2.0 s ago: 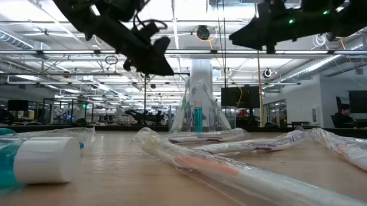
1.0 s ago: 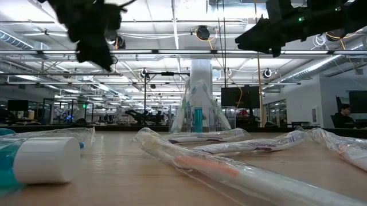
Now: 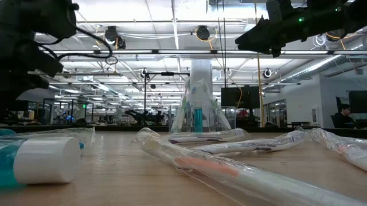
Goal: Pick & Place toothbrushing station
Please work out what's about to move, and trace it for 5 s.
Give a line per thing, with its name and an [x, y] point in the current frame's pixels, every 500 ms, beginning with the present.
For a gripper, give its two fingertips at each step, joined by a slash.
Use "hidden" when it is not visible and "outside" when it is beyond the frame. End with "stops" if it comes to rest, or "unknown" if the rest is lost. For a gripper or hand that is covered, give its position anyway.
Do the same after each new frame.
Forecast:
small teal mouthwash bottle: [2, 136] [5, 136] [9, 135] [74, 60] [130, 32] [171, 49] [184, 60] [180, 66] [183, 64] [188, 58] [197, 64]
robot's left gripper: outside outside outside [64, 82]/[52, 82] [140, 40]/[134, 45] [183, 46]/[180, 54] [178, 59]/[174, 66] [175, 64]/[171, 70] [180, 60]/[176, 66] [185, 52]/[181, 59] [194, 57]/[190, 63]
robot's right gripper: [236, 41]/[239, 46] [237, 45]/[239, 50] [237, 45]/[239, 50] [237, 47]/[239, 51] [234, 40]/[237, 47] [219, 45]/[222, 55] [195, 52]/[198, 61] [190, 51]/[192, 60] [186, 47]/[188, 57] [186, 48]/[188, 58] [188, 57]/[191, 66]

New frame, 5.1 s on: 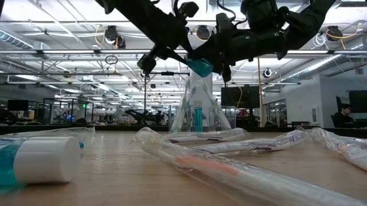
small teal mouthwash bottle: [198, 66] [200, 70] [202, 76] [217, 58] [222, 54] [216, 56] [214, 56] stops
robot's left gripper: [193, 57]/[189, 63] [192, 58]/[188, 64] [194, 53]/[186, 67] [177, 30]/[179, 37] [178, 35]/[177, 26] [200, 45]/[200, 37] [203, 42]/[203, 34] [202, 44]/[204, 37] [203, 44]/[204, 36] [202, 45]/[204, 38] [203, 43]/[204, 40]
robot's right gripper: [189, 58]/[191, 66] [190, 61]/[191, 66] [192, 68]/[193, 72] [207, 50]/[207, 55] [214, 45]/[214, 48] [205, 52]/[206, 54] [203, 49]/[204, 51] [201, 41]/[202, 44] stops

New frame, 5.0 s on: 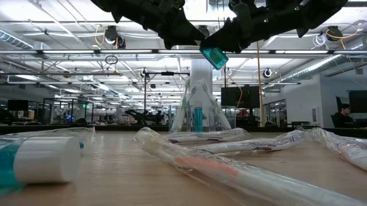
small teal mouthwash bottle: [212, 54] [204, 64] [196, 69] [205, 81] [203, 91] [201, 101] [197, 91] [195, 95] [194, 93] [192, 97] [191, 103]
small teal mouthwash bottle: [198, 117] [198, 117] [198, 117] [198, 117] [198, 117] [193, 116] [193, 116] [192, 116] [191, 116] stops
wrapped green toothbrush: [183, 105] [183, 105] [183, 105] [183, 105] [183, 105] [178, 105] [176, 105] [178, 105] [177, 105] [174, 105] [171, 106]
wrapped blue toothbrush: [187, 105] [187, 105] [187, 105] [187, 105] [187, 105] [182, 107] [180, 106] stops
robot's left gripper: [203, 43]/[204, 40] [197, 53]/[199, 50] [191, 56]/[193, 55] [205, 66]/[207, 66] [200, 80]/[203, 80] [198, 93]/[201, 93] [194, 81]/[197, 80] [193, 87]/[195, 87] [191, 82]/[193, 81] [189, 85]/[191, 85] [189, 93]/[191, 93]
robot's right gripper: [202, 43]/[203, 46] [207, 53]/[210, 56] [220, 49]/[222, 53] [229, 60]/[231, 63] [237, 55]/[239, 59] stops

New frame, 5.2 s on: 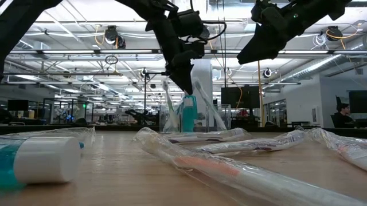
small teal mouthwash bottle: [190, 106] [188, 113] [184, 116] stops
robot's left gripper: [188, 95]/[190, 94] [187, 101]/[188, 101] [185, 104]/[187, 105] [176, 81]/[178, 81] [166, 31]/[166, 26] [137, 65]/[132, 59] [128, 66]/[120, 59] [132, 32]/[125, 25] [136, 31]/[128, 24] stops
robot's right gripper: [238, 57]/[240, 61] [238, 57]/[240, 61] [238, 57]/[240, 61] [238, 57]/[240, 61] [239, 57]/[240, 61] [246, 75]/[246, 77] [229, 65]/[224, 70] [218, 88]/[210, 92] [233, 122]/[227, 122] [248, 138]/[243, 137] [248, 139]/[246, 138]

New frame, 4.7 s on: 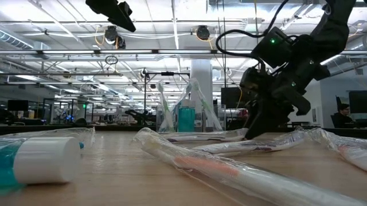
small teal mouthwash bottle: [185, 117] [185, 117] [185, 117] [185, 117] [181, 117] [177, 117] stops
small teal mouthwash bottle: [187, 116] [187, 116] [187, 116] [187, 116] [184, 116] [179, 117] stops
clear plastic organizer: [191, 119] [191, 119] [191, 119] [191, 119] [187, 119] [183, 119] stops
wrapped purple toothbrush: [205, 137] [203, 134] [182, 62] [203, 76] [209, 87] [210, 97] [212, 104] stops
wrapped green toothbrush: [207, 106] [207, 106] [207, 106] [207, 106] [203, 106] [199, 106] stops
wrapped green toothbrush: [166, 106] [166, 106] [166, 106] [166, 106] [162, 106] [158, 106] stops
wrapped blue toothbrush: [176, 105] [176, 105] [176, 105] [176, 105] [174, 105] [170, 105] stops
robot's left gripper: [135, 31]/[128, 25] [136, 31]/[129, 25] [136, 39]/[135, 38] [139, 35]/[139, 35] [139, 36]/[138, 35] [139, 36]/[138, 35] [139, 36]/[138, 35] [139, 36]/[139, 35] [131, 39]/[131, 32] [111, 22]/[106, 6] [93, 17]/outside
robot's right gripper: [249, 139]/[245, 138] [247, 138]/[247, 137] [226, 74]/[225, 74] [238, 55]/[237, 55] [247, 54]/[246, 53] [237, 68]/[236, 67] [226, 78]/[223, 75] [217, 66]/[213, 58] [208, 51]/[210, 45] [211, 60]/[214, 55] [211, 60]/[214, 54]

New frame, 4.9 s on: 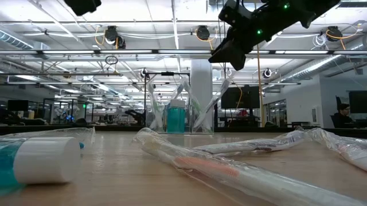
wrapped blue toothbrush: [40, 140] [40, 140] [40, 140] [33, 141] [38, 135] [62, 94] [130, 71] [181, 57] [169, 79] [183, 68] [186, 53]
robot's left gripper: [97, 11]/outside [85, 41]/[72, 18] [6, 90]/outside outside outside [36, 100]/[34, 100] [133, 59]/[132, 60] [165, 58]/[164, 59] [166, 59]/[166, 60] [181, 43]/[181, 43] [188, 33]/[188, 34]
robot's right gripper: [211, 60]/[214, 54] [211, 60]/[214, 54] [204, 57]/[207, 53] [202, 55]/[205, 52] [202, 55]/[204, 52] [201, 51]/[203, 49] [192, 40]/[194, 47] [190, 53]/[193, 63] [189, 56]/[192, 65] [188, 49]/[190, 60] [186, 35]/[187, 47]

